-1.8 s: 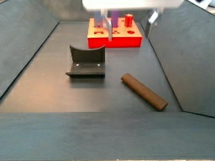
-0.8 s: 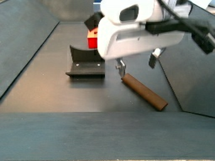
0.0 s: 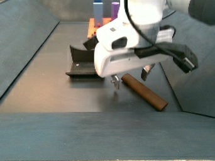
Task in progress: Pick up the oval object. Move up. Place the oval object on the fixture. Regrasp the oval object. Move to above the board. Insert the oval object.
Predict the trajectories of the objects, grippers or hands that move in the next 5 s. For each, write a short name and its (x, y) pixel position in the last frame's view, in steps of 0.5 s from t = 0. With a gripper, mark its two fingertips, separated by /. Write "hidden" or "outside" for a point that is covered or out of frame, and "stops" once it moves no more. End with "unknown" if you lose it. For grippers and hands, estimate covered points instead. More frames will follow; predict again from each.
brown oval peg: (144, 92) (144, 92) (144, 91) (143, 89) (142, 88) (144, 78) (150, 65) (156, 50) (147, 35) (119, 26) (103, 23)
gripper: (118, 87)/(141, 80) (120, 89)/(143, 82) (128, 85)/(138, 82) (128, 86)/(138, 82) (128, 81)/(138, 78) (129, 71)/(140, 68) (130, 59)/(142, 56) (134, 42)/(146, 39) (127, 27)/(141, 26) (109, 21)/(122, 21) (94, 20)/(107, 20)

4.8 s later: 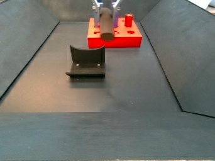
brown oval peg: (106, 24) (98, 21) (89, 19) (89, 20) (90, 23) (90, 31) (90, 45) (90, 51) stops
gripper: (100, 20)/(113, 20) (87, 20)/(100, 20) (81, 12)/(94, 13) (82, 11)/(94, 11) (83, 9)/(95, 8) (83, 20)/(95, 20) (84, 38)/(94, 38) (75, 31)/(100, 31) (72, 9)/(99, 9) (84, 9)/(111, 9) (98, 9)/(126, 9)

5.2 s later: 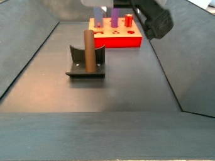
gripper: (107, 14)/(133, 15) (110, 32)/(132, 36) (111, 35)/(130, 39) (113, 36)/(127, 39) (115, 39)/(123, 36) (119, 41)/(120, 32) (121, 42)/(121, 32) (120, 41)/(122, 32) (111, 41)/(112, 31) (102, 41)/(101, 31) (96, 41)/(93, 32)

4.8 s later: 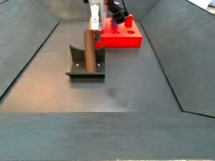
brown oval peg: (90, 51) (90, 51) (90, 45) (99, 23) hidden hidden hidden hidden hidden hidden hidden
gripper: (98, 41)/(96, 31) (92, 41)/(89, 32) (91, 34)/(90, 29) (101, 12)/(100, 2) outside outside outside outside outside outside outside

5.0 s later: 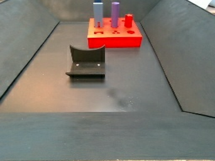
brown oval peg: hidden hidden hidden hidden hidden (115, 1) (112, 3) (112, 5) (113, 6) stops

